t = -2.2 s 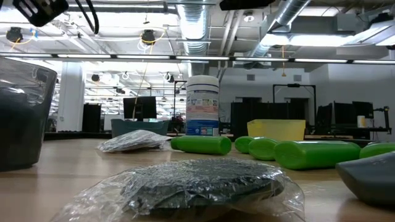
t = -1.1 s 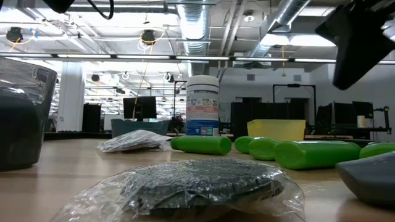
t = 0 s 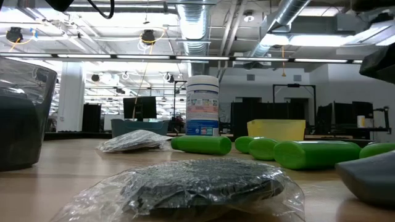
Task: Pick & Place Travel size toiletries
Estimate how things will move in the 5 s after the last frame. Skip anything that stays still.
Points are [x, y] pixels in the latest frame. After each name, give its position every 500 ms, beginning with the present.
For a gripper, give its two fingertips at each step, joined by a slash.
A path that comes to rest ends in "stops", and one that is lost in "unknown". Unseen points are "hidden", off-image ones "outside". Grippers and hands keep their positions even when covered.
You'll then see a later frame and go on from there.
grey bottle: [381, 179] [291, 65] hidden hidden hidden hidden hidden [94, 15] [42, 23] hidden hidden
robot's left gripper: outside outside outside outside outside outside outside outside [62, 15]/outside outside outside
robot's right gripper: outside [303, 91]/[284, 83] outside outside outside outside outside [171, 11]/[178, 24] [210, 27]/[206, 39] [213, 43]/[213, 53] [287, 123]/[272, 117]

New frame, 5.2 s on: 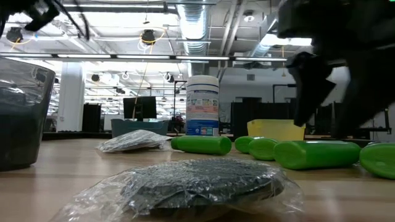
green bottle: [317, 155] [316, 154] [315, 154] [314, 150] [246, 80] [209, 80] [172, 81] [177, 85] [210, 92] [242, 98] hidden
green bottle: [384, 160] [384, 160] [391, 154] stops
robot's right gripper: [333, 139]/[297, 126] [321, 147]/[287, 135] [326, 176]/[289, 157] [305, 163]/[294, 157] [233, 86]/[228, 86] [179, 63]/[183, 62] [165, 76]/[169, 76] [148, 91]/[152, 91] [151, 106]/[156, 105] [225, 93]/[229, 90] [266, 118]/[269, 116]

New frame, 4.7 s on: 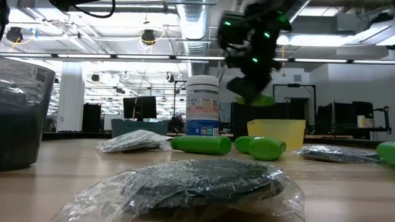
green bottle: [391, 154] [391, 154] [391, 154] [391, 154] hidden hidden hidden hidden hidden hidden [283, 99]
robot's right gripper: [248, 103]/[251, 100] [270, 125]/[274, 122] [265, 120]/[275, 113] [276, 92]/[285, 94] [348, 121]/[373, 129] [388, 168]/outside outside outside outside [312, 75]/[320, 73] [262, 93]/[268, 91]

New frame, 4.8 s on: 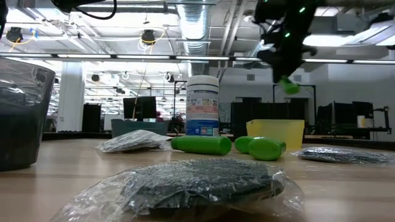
green bottle: [288, 85] [276, 121] hidden hidden hidden hidden hidden hidden hidden hidden hidden
green bottle: [202, 145] [202, 145] [202, 145] [202, 145] [202, 145] [202, 145] [201, 145] [200, 144] [223, 135] [251, 125] [275, 120]
robot's right gripper: [276, 81]/[283, 79] [266, 121]/[272, 118] [262, 123]/[271, 118] [241, 74]/[245, 76] [221, 115]/[216, 112] [190, 100]/[198, 104] [185, 147]/[196, 142] [191, 154]/[197, 151] [214, 106]/[217, 104] [269, 103]/[273, 102] [268, 123]/[273, 121]

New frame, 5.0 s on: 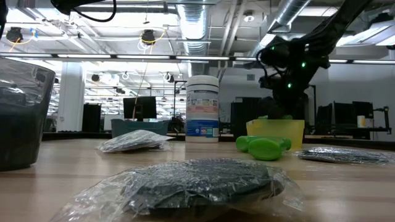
green bottle: [262, 144] [262, 144] [262, 144] [257, 144] [257, 144] [258, 144] [258, 143] [255, 142] [248, 81] [275, 100] hidden
robot's right gripper: [268, 123]/[273, 121] [262, 122]/[271, 118] [246, 82]/[246, 84] [242, 136]/[237, 132] [233, 110]/[228, 110] [249, 129]/[240, 125] [264, 152]/[252, 145] [258, 149]/[254, 146] [245, 87]/[245, 87] [272, 101]/[275, 99] [272, 129]/[276, 125]

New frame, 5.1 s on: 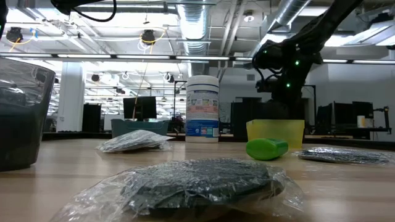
green bottle: [267, 149] [267, 149] [267, 149] [269, 149] [270, 150] [263, 149] [252, 147] [250, 146] [244, 99] [266, 88] [279, 113]
robot's right gripper: [271, 128]/[276, 122] [246, 71]/[246, 74] [250, 93]/[233, 94] [266, 138]/[240, 134] [262, 81]/[231, 87] [280, 147]/[243, 130] [265, 146]/[236, 132] [257, 158]/[237, 148] [238, 104]/[232, 102] [263, 89]/[267, 87] [273, 119]/[278, 116]

